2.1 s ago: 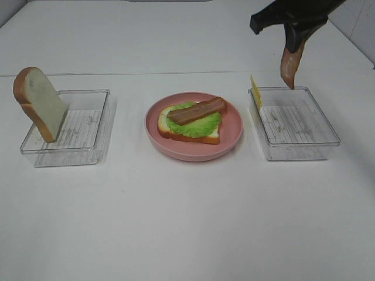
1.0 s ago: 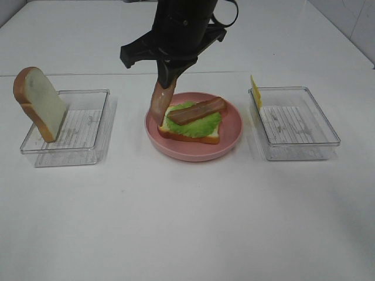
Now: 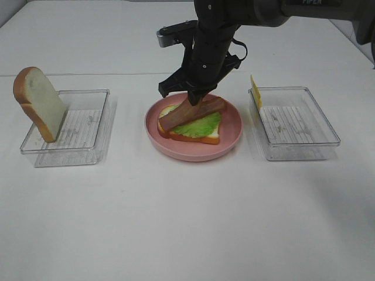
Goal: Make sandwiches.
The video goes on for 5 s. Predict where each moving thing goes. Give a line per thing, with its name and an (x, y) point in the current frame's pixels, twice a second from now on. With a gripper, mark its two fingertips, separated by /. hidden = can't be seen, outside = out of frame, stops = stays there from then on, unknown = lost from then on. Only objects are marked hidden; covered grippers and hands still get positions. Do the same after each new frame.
bacon strip: (180, 114) (190, 117) stops
yellow cheese slice: (256, 94) (256, 94) (256, 94) (256, 94) (256, 94) (256, 94) (256, 94) (256, 94) (256, 94) (257, 68) (259, 43)
right gripper: (193, 105)/(196, 104) (193, 113)/(214, 102) (190, 95)/(231, 74) (199, 72)/(243, 51) (216, 69)/(260, 50) (232, 67)/(277, 49) (233, 91)/(276, 74) (234, 102)/(271, 88) (249, 100)/(257, 97) (253, 70)/(259, 67) (256, 40)/(261, 38)

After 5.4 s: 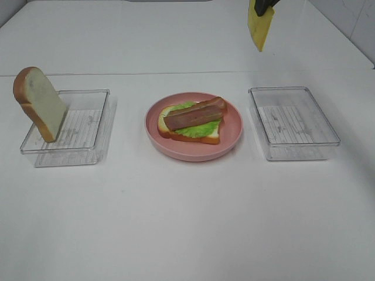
yellow cheese slice: (260, 23) (222, 51) (185, 78) (168, 103) (187, 109) (191, 113) (193, 115) stops
right gripper: (259, 16)/(262, 14) (221, 46)/(225, 44) (184, 76)/(187, 74) (167, 100)/(171, 99) (194, 103)/(197, 101) (194, 113)/(208, 102) (193, 101)/(228, 80) (202, 58)/(250, 32) (262, 84)/(306, 63) (341, 145)/(374, 132) outside

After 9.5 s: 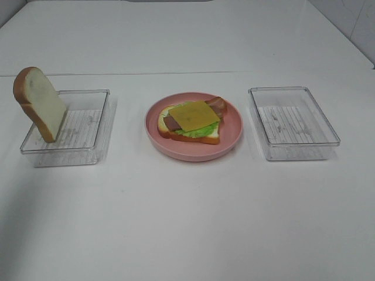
white bread slice: (40, 104) (40, 104) (40, 104) (40, 104) (40, 104) (47, 87) (72, 70) (141, 61) (185, 77) (197, 98) (196, 101)
left gripper: outside outside (31, 68)/(0, 73) (41, 82)/(9, 86) (52, 95)/(18, 100) (54, 79)/(30, 83) (73, 61)/(57, 65) (139, 52)/(124, 58) (182, 67)/(168, 74) (192, 88)/(179, 95) (190, 92)/(177, 101)

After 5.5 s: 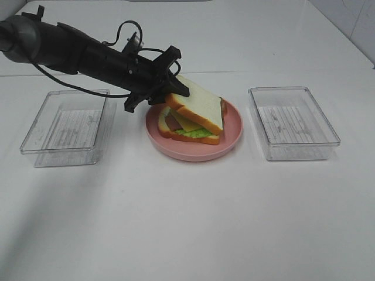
white bread slice: (195, 105) (191, 109) (188, 112) stops
left gripper: (188, 95)/(176, 105) (188, 88)/(159, 105) (174, 81)/(130, 100) (121, 77)/(69, 80) (69, 74)/(8, 61) outside outside outside outside outside outside

